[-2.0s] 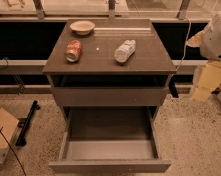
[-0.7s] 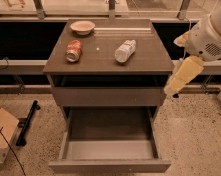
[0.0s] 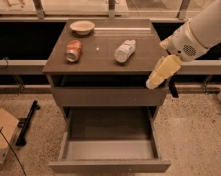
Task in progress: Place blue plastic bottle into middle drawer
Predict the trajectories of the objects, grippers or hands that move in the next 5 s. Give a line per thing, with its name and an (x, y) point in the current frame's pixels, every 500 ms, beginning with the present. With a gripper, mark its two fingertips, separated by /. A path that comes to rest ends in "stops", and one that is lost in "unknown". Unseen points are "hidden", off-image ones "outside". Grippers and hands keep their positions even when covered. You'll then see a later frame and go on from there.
robot gripper with yellow fingers: (149, 86)/(161, 44) (144, 85)/(157, 45) (139, 83)/(155, 45) (132, 82)/(152, 46) (128, 80)/(150, 46) (124, 78)/(147, 45) (117, 76)/(141, 44) (114, 73)/(140, 44) (112, 69)/(139, 43) (109, 65)/(137, 43) (107, 63)/(134, 43)

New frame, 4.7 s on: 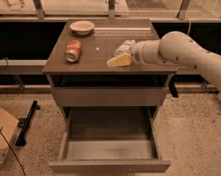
clear plastic bottle with blue label: (125, 51) (125, 51) (125, 51) (125, 51) (124, 48) (121, 45) (119, 41) (118, 38) (122, 40) (132, 51) (136, 64)
robot gripper with yellow fingers: (108, 64)/(136, 43) (106, 62)/(134, 42) (105, 59)/(132, 42) (106, 57)/(132, 42) (110, 54)/(130, 43) (114, 52)/(128, 44) (114, 49)/(126, 41) (116, 47)/(128, 37) (124, 51)/(134, 37) (138, 63)/(147, 45) (144, 76)/(151, 57)

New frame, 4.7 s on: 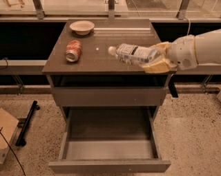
clear plastic bottle with blue label: (135, 55) (137, 69) (138, 83) (138, 94) (135, 101) (130, 106) (127, 113) (124, 117) (119, 124) (117, 126) (113, 128)
robot gripper with yellow fingers: (143, 67)/(151, 48) (145, 80)/(152, 61) (147, 92)/(153, 74) (147, 103)/(152, 86) (144, 110)/(149, 93) (140, 114)/(145, 99) (135, 121)/(140, 106) (132, 125)/(137, 110) (127, 131)/(132, 118) (124, 132)/(129, 120) (120, 134)/(125, 122)

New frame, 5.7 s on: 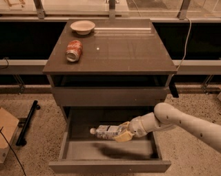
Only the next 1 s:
clear plastic bottle with blue label: (108, 133) (106, 136) (104, 140)
robot gripper with yellow fingers: (114, 138)/(119, 126) (113, 141)/(118, 130) (111, 145)/(116, 133)

